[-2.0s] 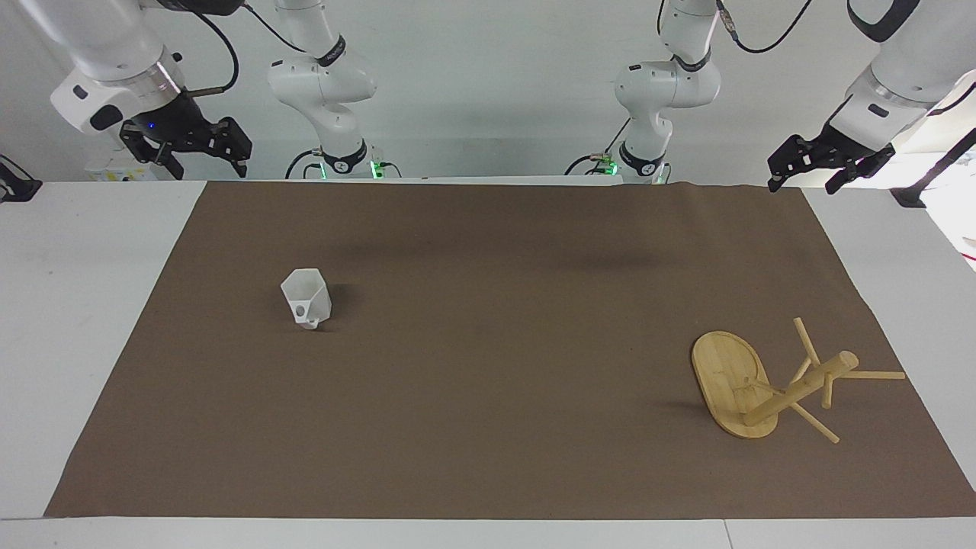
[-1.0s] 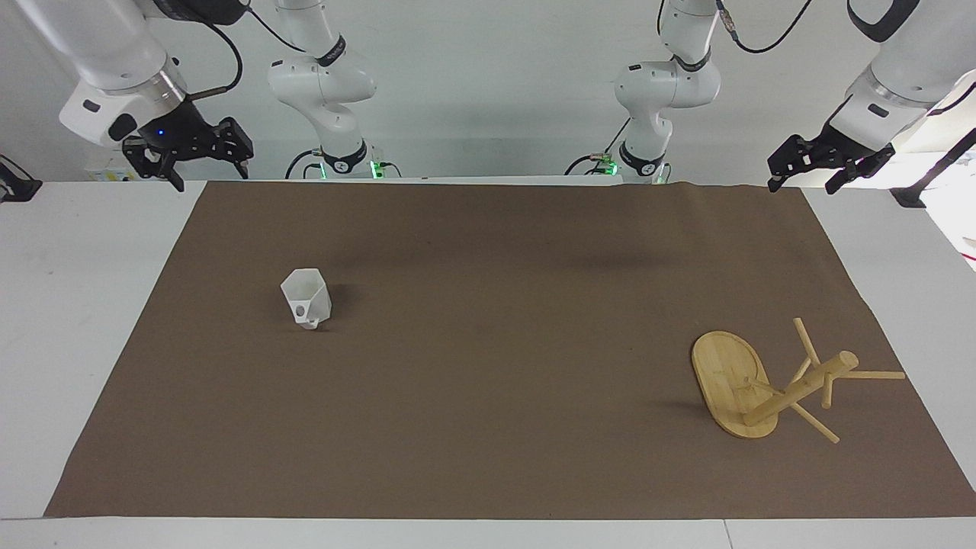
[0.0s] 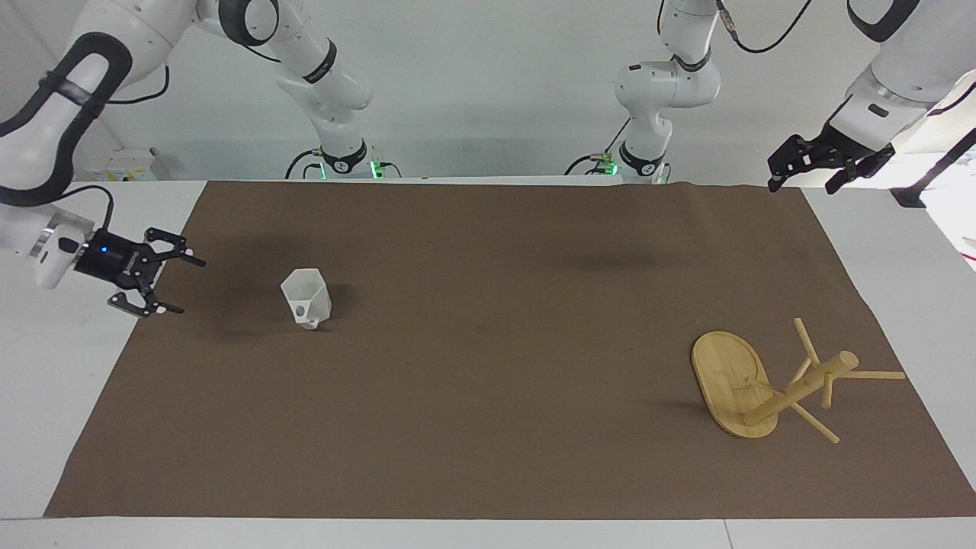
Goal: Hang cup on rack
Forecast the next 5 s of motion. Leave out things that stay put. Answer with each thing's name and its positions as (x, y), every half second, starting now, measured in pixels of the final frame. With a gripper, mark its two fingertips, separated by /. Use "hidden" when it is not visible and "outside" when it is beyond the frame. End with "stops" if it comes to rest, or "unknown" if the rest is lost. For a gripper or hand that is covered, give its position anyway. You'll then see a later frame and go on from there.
white faceted cup: (307, 297) (307, 297) (307, 297) (307, 297) (308, 297) (310, 294) (310, 293) (311, 293) (333, 294) (417, 291) (477, 284)
robot's left gripper: (775, 187)/(828, 189) (775, 187)/(828, 189) (775, 187)/(828, 189) (775, 187)/(828, 189) (775, 187)/(828, 189) (764, 183)/(817, 185) (766, 166)/(819, 168) (765, 164)/(819, 166) (765, 166)/(818, 167) (731, 189)/(785, 187) (598, 228)/(643, 216)
robot's right gripper: (184, 310)/(204, 267) (250, 325)/(262, 288) (275, 316)/(283, 281) (295, 316)/(300, 281) (305, 315)/(310, 281) (308, 313)/(312, 279) (313, 314)/(318, 280) (320, 314)/(323, 282) (330, 313)/(333, 287) (421, 314)/(421, 284) (489, 306)/(485, 276)

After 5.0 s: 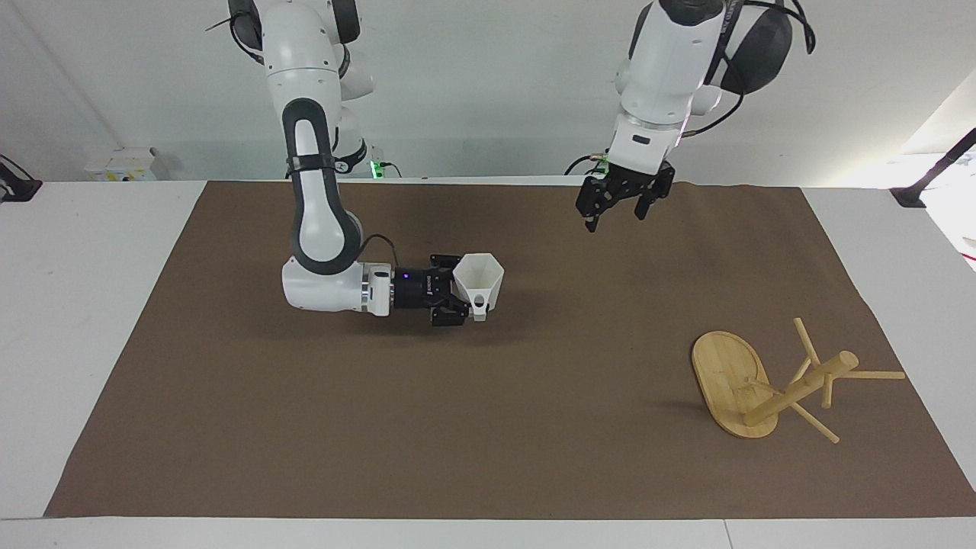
white faceted cup: (479, 284) (499, 281) (499, 287) (502, 288) (507, 291) (536, 300) (591, 319) (644, 340) (681, 370) (711, 380) (737, 389)
robot's left gripper: (594, 229)/(640, 217) (518, 257)/(558, 239) (504, 265)/(537, 250) (506, 280)/(525, 272) (517, 278)/(518, 277) (532, 279)/(533, 278) (614, 299)/(615, 298) (649, 323)/(649, 323) (689, 356)/(689, 355) (716, 362)/(716, 362) (738, 368)/(738, 368)
robot's right gripper: (489, 306)/(486, 276) (508, 302)/(504, 271) (507, 310)/(504, 279) (510, 309)/(507, 279) (509, 311)/(507, 280) (481, 325)/(481, 286) (361, 344)/(367, 307) (294, 333)/(306, 292) (213, 320)/(247, 280) (185, 218)/(239, 203) (168, 171)/(224, 170)

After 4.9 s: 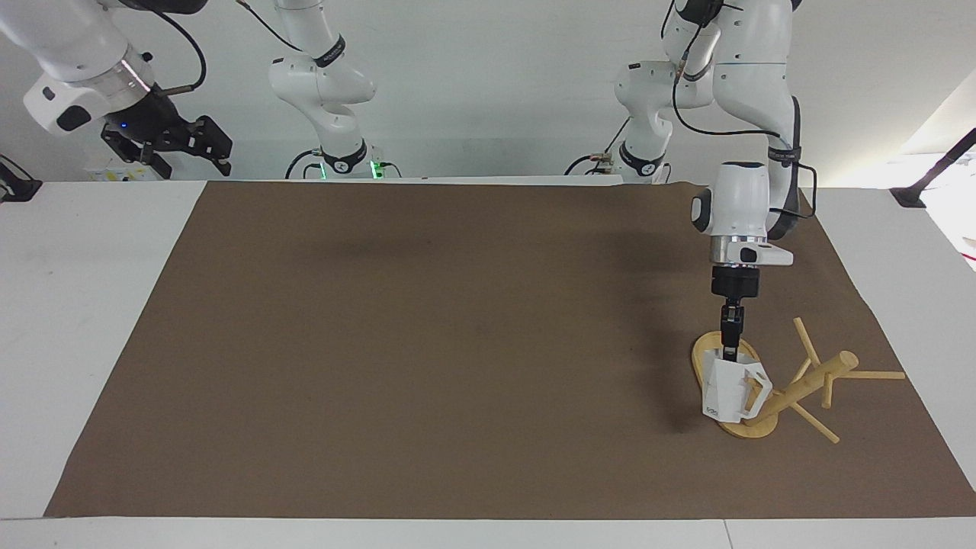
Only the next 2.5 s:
robot's left gripper: (731, 368)/(731, 367) (745, 372)/(744, 368) (776, 345)/(772, 326) (808, 293)/(813, 264) (788, 245)/(825, 226) (775, 230)/(827, 228)

